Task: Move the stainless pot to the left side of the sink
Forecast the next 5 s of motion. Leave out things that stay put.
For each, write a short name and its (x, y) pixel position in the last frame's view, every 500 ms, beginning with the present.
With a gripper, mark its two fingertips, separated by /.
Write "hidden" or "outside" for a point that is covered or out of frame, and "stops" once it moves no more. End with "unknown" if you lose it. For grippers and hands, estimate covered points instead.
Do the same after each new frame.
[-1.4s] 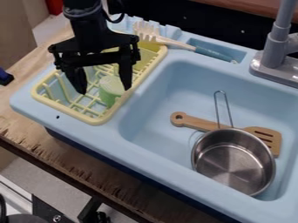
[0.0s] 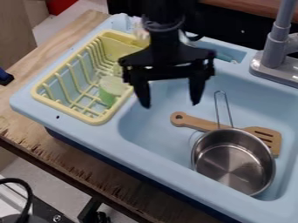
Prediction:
stainless steel pot: (233, 161) (233, 161) (233, 161) (233, 161) (231, 160) (226, 158) (218, 153) (213, 148) (207, 143) (201, 140) (195, 138)
black robot gripper: (147, 108)/(196, 104) (186, 117)/(234, 112) (215, 134)/(262, 126) (228, 150)/(271, 137) (233, 161)/(271, 144) (238, 165)/(266, 151) (243, 154)/(256, 148) (241, 147)/(252, 142) (238, 139)/(247, 136) (232, 139)/(239, 137) (222, 143)/(230, 144)

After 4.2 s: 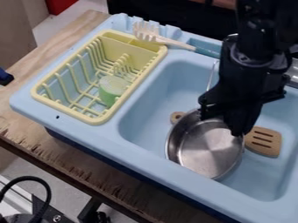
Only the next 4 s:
stainless steel pot: (205, 142) (198, 139) (192, 138) (184, 137) (171, 130) (170, 131) (177, 127) (181, 125) (181, 125)
wooden slotted spatula: (232, 134) (232, 134) (232, 134) (232, 134) (232, 134) (233, 134) (240, 138) (244, 140) (244, 140)
black robot gripper: (237, 136)/(245, 133) (228, 140)/(236, 140) (212, 146)/(220, 149) (188, 155)/(194, 161) (182, 148)/(188, 154) (179, 156)/(185, 163) (161, 134)/(178, 149) (159, 118)/(188, 138) (172, 111)/(212, 128)

